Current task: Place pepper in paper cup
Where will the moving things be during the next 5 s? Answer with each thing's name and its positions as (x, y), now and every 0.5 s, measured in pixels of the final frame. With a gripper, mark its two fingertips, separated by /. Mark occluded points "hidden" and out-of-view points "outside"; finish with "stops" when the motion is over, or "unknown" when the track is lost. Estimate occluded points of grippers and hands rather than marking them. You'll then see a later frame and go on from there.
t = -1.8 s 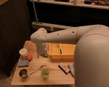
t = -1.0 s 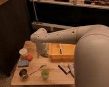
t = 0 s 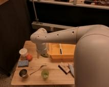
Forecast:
robot's right gripper: (38, 57)/(49, 56) (38, 57)/(49, 56) (38, 57)/(49, 56) (38, 52)/(48, 50) (37, 51)/(47, 49) (35, 50)/(45, 48) (35, 52)/(43, 49) (34, 54)/(42, 51) (33, 55)/(42, 52) (34, 57)/(43, 55) (34, 57)/(43, 55)

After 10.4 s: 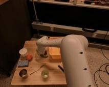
green pepper: (43, 55) (40, 57) (39, 57) (39, 56) (39, 54) (38, 50) (36, 48) (33, 46) (31, 44) (29, 43) (26, 43)
robot's right gripper: (35, 57)/(42, 53) (33, 59)/(39, 54) (34, 58)/(38, 56) (36, 57)/(37, 56) (40, 54)/(41, 53) (37, 50)/(38, 50) (35, 48)/(35, 48) (33, 46)/(33, 46) (30, 45)/(30, 45) (29, 43)/(29, 43) (27, 43)/(27, 43)

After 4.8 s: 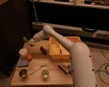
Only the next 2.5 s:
green pepper: (28, 42) (24, 43) (20, 44) (19, 46) (19, 47) (19, 48)
robot's right gripper: (28, 43)/(28, 43) (24, 44)/(24, 44) (20, 45)/(20, 44) (19, 46)/(19, 46) (19, 48)/(19, 48) (18, 51)/(19, 47)

